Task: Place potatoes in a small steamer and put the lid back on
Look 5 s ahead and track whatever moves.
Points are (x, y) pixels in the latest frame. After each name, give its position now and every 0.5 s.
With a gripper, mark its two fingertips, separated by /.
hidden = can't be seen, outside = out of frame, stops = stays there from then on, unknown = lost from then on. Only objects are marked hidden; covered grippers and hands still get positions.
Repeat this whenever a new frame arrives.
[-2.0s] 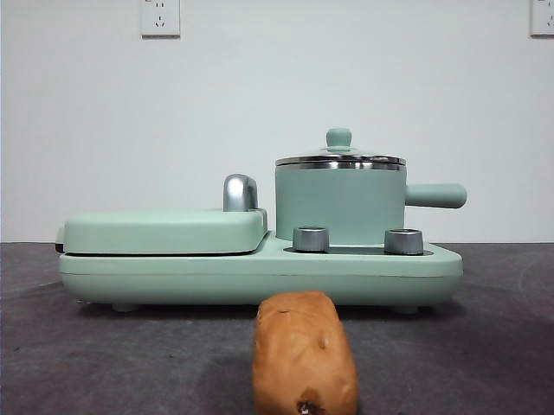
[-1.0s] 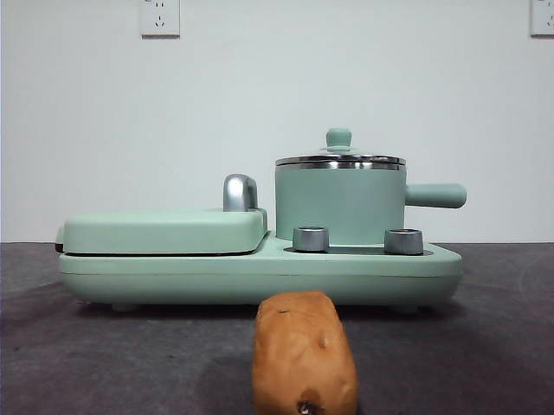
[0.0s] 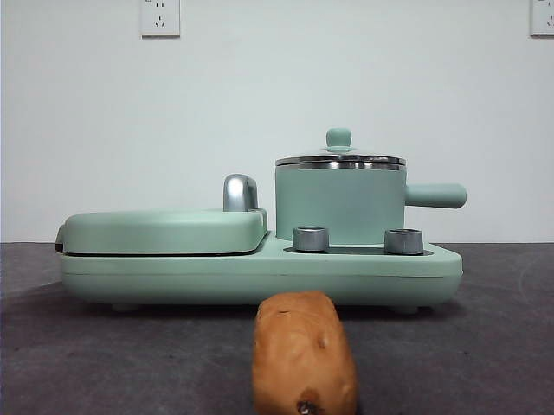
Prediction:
left gripper: outside outside (101, 24)/(151, 0) (192, 44)/(247, 7) (268, 83)/(325, 45) (312, 127)/(369, 114) (314, 136)/(370, 128) (319, 141)/(368, 134) (323, 146)/(364, 142) (332, 144)/(354, 142) (332, 142)/(355, 139)

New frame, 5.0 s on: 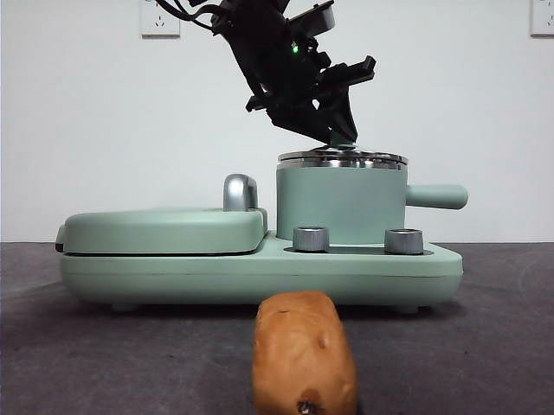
glass lid with green knob: (343, 150) (335, 108) (296, 65) (220, 21) (146, 4) (133, 0) stops
orange-brown potato: (305, 359) (305, 359) (305, 359) (305, 359) (305, 359) (305, 359) (303, 359) (291, 274) (296, 135) (330, 124) (339, 166)
left gripper: (332, 144)/(355, 141) (323, 96)/(347, 91) (284, 44)/(310, 40) (227, 0)/(253, 0) outside outside outside outside outside outside outside
right gripper: outside outside outside outside (382, 36)/(484, 128) (247, 203)/(385, 252) (210, 347)/(350, 338) (248, 278)/(324, 263) (267, 133)/(324, 128) (311, 120)/(351, 119) (320, 162)/(361, 162)

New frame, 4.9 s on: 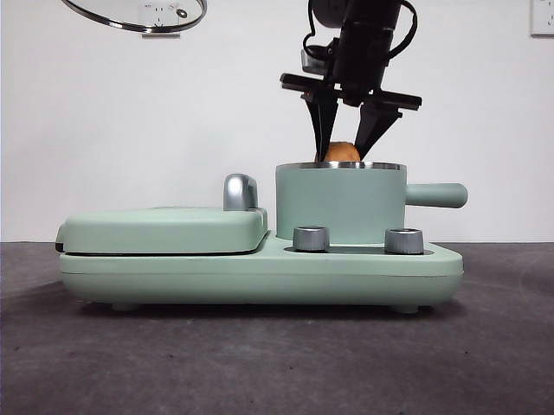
glass lid with green knob: (133, 2) (133, 2) (138, 10) (147, 12) (171, 6) (222, 11) (280, 28) (315, 83) (330, 128) (336, 139) (340, 144)
left gripper: outside outside outside outside outside outside (277, 10)/(303, 3) (300, 66)/(327, 61) (317, 115)/(342, 111) (324, 129)/(348, 124) (327, 137)/(351, 133)
right gripper: (321, 162)/(357, 162) (318, 164)/(372, 165) outside outside outside outside outside outside outside outside outside

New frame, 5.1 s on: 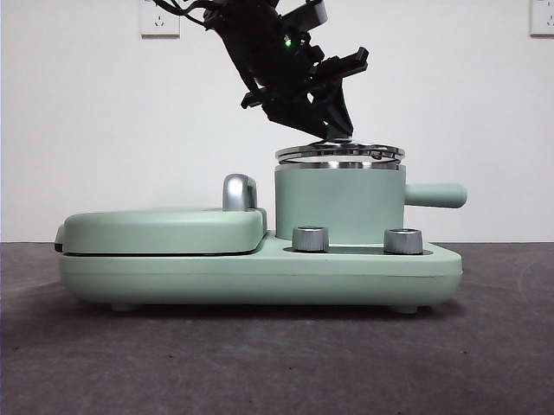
left gripper: (328, 139)/(351, 136) (330, 145)/(353, 143) (330, 146)/(354, 144) (328, 146)/(365, 145) (302, 94)/(359, 84) (217, 18)/(277, 0) outside outside outside outside outside

